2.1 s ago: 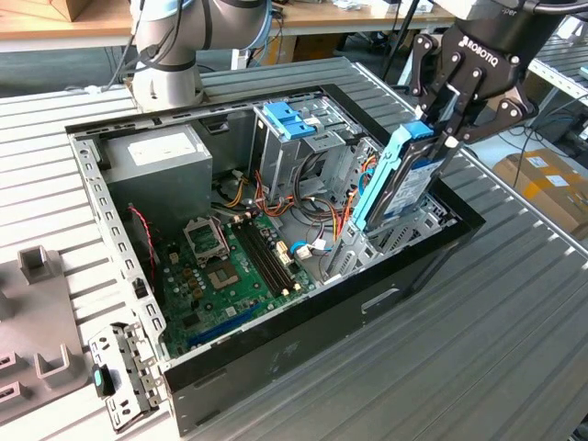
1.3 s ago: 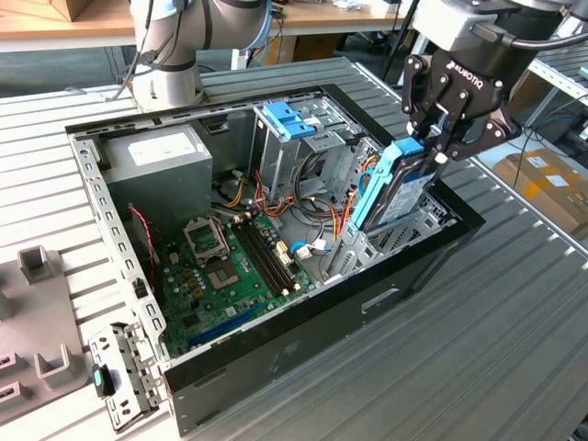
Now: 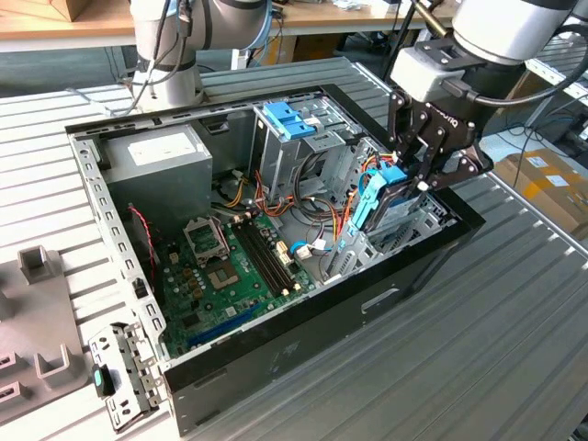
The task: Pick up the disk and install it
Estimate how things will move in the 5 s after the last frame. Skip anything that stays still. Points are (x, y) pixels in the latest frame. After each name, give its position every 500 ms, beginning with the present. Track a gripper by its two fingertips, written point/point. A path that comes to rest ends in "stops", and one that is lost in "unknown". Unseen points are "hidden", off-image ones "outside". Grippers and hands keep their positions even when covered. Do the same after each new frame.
hard disk in blue caddy: (390, 206) (389, 209) (379, 224) (370, 238) stops
gripper: (397, 179)/(410, 194) (395, 183)/(408, 197) (394, 182)/(409, 198) (392, 179)/(412, 201) (390, 182)/(410, 204) (389, 181)/(408, 203) (389, 181)/(408, 202) (389, 181)/(408, 202) (385, 177)/(404, 199) (379, 170)/(397, 191) (384, 167)/(403, 188)

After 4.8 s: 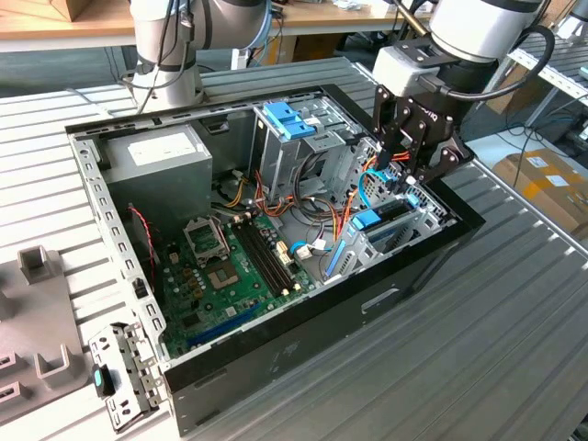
gripper: (382, 168)/(400, 189) (388, 166)/(407, 187) (391, 168)/(410, 188) (390, 172)/(409, 191) (392, 175)/(410, 195) (390, 178)/(409, 198) (389, 179)/(408, 199) (391, 182)/(405, 197) (397, 189)/(399, 190) stops

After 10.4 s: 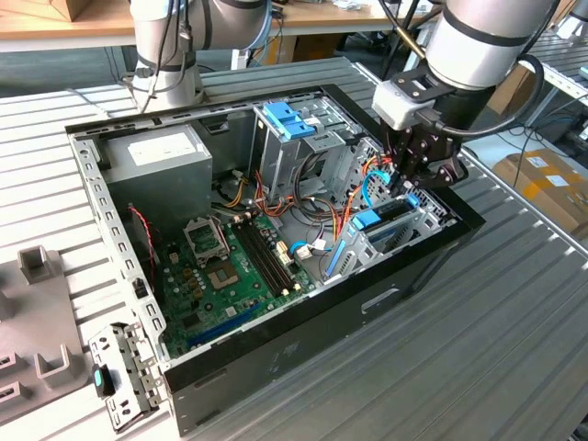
gripper: (396, 188)/(399, 191) (393, 191)/(396, 194) (392, 193)/(395, 196) (391, 193)/(394, 197) (390, 195)/(393, 198) stops

